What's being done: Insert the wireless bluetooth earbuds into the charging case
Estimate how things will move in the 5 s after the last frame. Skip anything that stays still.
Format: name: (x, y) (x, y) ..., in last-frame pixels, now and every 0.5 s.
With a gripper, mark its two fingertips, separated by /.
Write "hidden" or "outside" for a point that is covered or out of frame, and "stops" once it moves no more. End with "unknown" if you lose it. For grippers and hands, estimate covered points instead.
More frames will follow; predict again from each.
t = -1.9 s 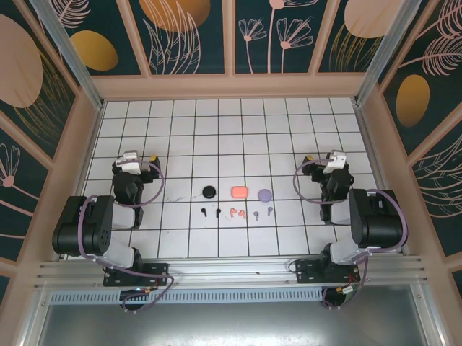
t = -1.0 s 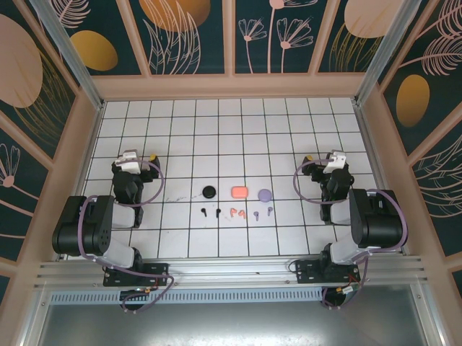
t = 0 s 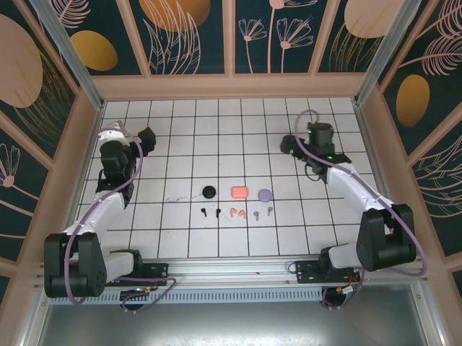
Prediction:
purple charging case: (265, 195) (265, 195) (265, 195) (265, 195) (265, 195) (265, 195) hidden (260, 139) (259, 138) hidden hidden
robot's left gripper: (123, 137)/(146, 129) (169, 142)/(187, 135) (186, 146)/(205, 141) (187, 145)/(206, 140) (188, 146)/(206, 141) (188, 146)/(207, 141) (201, 140)/(215, 134) (235, 153)/(246, 151) (245, 145)/(254, 144) (250, 140)/(257, 139) (252, 140)/(255, 139)
robot's right gripper: (287, 142)/(308, 150) (261, 178)/(283, 178) (257, 193)/(277, 189) (259, 197)/(276, 193) (258, 197)/(274, 193) (259, 196)/(270, 193) (260, 163)/(270, 165) (257, 132)/(263, 140) (257, 131)/(262, 140) (252, 132)/(257, 141) (252, 132)/(257, 143)

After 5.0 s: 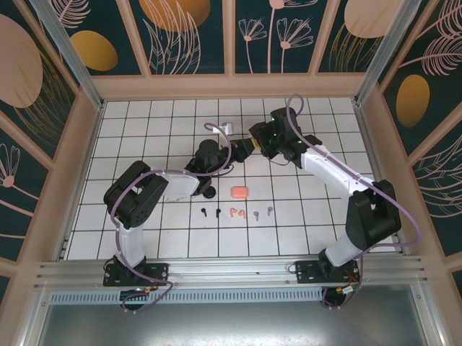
purple charging case: hidden (250, 136) (253, 142) (255, 145) (257, 145) (259, 145) (260, 145) (261, 145) (262, 144) (263, 142) (265, 136)
robot's left gripper: (252, 140)/(255, 139) (251, 140)/(253, 140) (252, 146)/(254, 146) (253, 146)/(255, 146) (255, 146)/(256, 146) (257, 146)/(258, 147) (257, 146)/(258, 147) (259, 147)/(260, 148) (260, 146)/(261, 147) (259, 144)/(264, 147) (246, 133)/(256, 138)
robot's right gripper: (252, 132)/(257, 143) (272, 115)/(284, 131) (265, 142)/(278, 144) (258, 147)/(269, 148) (266, 143)/(276, 144) (268, 143)/(277, 144) (264, 147)/(271, 147) (264, 147)/(269, 147) (265, 146)/(265, 146) (266, 144)/(266, 144) (270, 138)/(270, 138)

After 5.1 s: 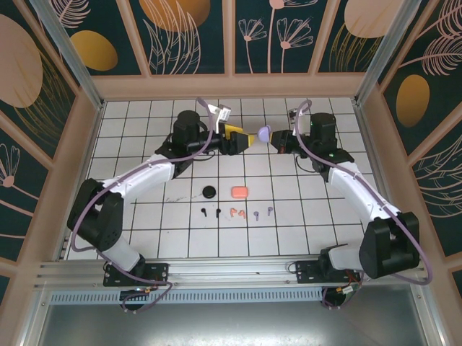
purple charging case: (265, 134) (260, 140) (256, 146) (253, 145) (252, 145) (250, 144) (240, 140) (222, 134) (204, 129) stops
robot's left gripper: (242, 131)/(253, 137) (244, 129)/(253, 139) (244, 142)/(250, 151) (248, 144)/(252, 151) (248, 146)/(252, 151) (249, 147)/(251, 149) (239, 145)/(241, 146) (225, 133)/(228, 135) (204, 131)/(207, 134) stops
robot's right gripper: (270, 136)/(270, 136) (265, 138)/(265, 138) (261, 144)/(261, 144) (257, 144)/(257, 144) (256, 144)/(256, 144) (256, 143)/(256, 142) (260, 139)/(271, 135) (253, 182)/(265, 181) (249, 206)/(261, 206) (252, 211)/(261, 211) (253, 214)/(261, 213)

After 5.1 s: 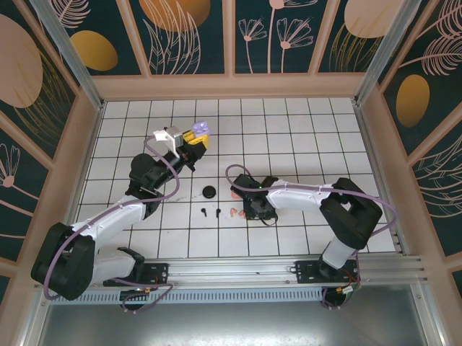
purple charging case: (201, 130) (202, 131) (206, 133) (219, 133) (232, 133) (237, 132) stops
robot's left gripper: (203, 133)/(207, 135) (204, 133)/(207, 136) (208, 136)/(211, 139) (221, 138)/(223, 141) (238, 137)/(241, 142) (239, 133)/(242, 138) stops
robot's right gripper: (253, 214)/(261, 214) (253, 214)/(260, 214) (255, 213)/(258, 213) (251, 166)/(254, 166) (252, 126)/(255, 125) (243, 120)/(246, 119) (241, 128)/(244, 127) (238, 130)/(240, 129) (240, 128)/(242, 128) (236, 131)/(238, 130) (233, 132)/(236, 131)

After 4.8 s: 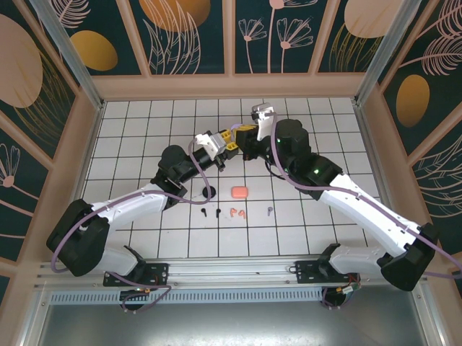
purple charging case: (238, 133) (236, 131) (236, 131) (235, 132) (231, 132) (227, 133) (227, 133) (227, 133) (227, 133) (230, 133) (233, 133)
robot's left gripper: (239, 134)/(242, 139) (238, 133)/(241, 138) (239, 133)/(242, 138) (238, 132)/(241, 136) (229, 134)/(233, 138) (229, 134)/(232, 138) (228, 135)/(232, 139) (228, 135)/(232, 139) (228, 135)/(232, 138) (231, 136)/(234, 140) (237, 136)/(239, 141)
robot's right gripper: (236, 131)/(238, 131) (230, 132)/(239, 129) (226, 125)/(248, 119) (254, 120)/(275, 122) (273, 193)/(287, 198) (270, 205)/(281, 209) (267, 207)/(276, 210) (269, 208)/(276, 210) (269, 208)/(273, 209) (262, 180)/(266, 181) (261, 122)/(266, 123)

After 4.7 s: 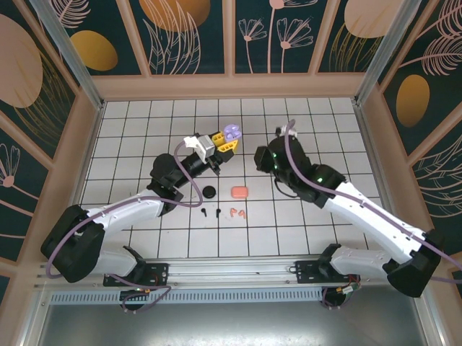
purple charging case: (232, 133) (234, 133) (236, 133) (238, 133) (239, 133) (239, 134) (240, 134) (243, 136) (246, 139) (248, 140) hidden
robot's left gripper: (233, 135)/(237, 140) (239, 135)/(242, 140) (241, 135)/(244, 139) (242, 135)/(245, 140) (242, 135)/(244, 140) (241, 135)/(244, 140) (242, 135)/(245, 140) (244, 138)/(246, 143) (248, 142)/(250, 146) (250, 136)/(252, 141) (260, 146)/(263, 147)
robot's right gripper: (260, 152)/(264, 153) (255, 120)/(260, 119) (245, 122)/(250, 121) (243, 125)/(248, 124) (242, 127)/(246, 126) (239, 129)/(244, 127) (237, 128)/(257, 123) (251, 99)/(260, 99) (245, 123)/(245, 123) (274, 129)/(277, 130) (293, 150)/(305, 156)

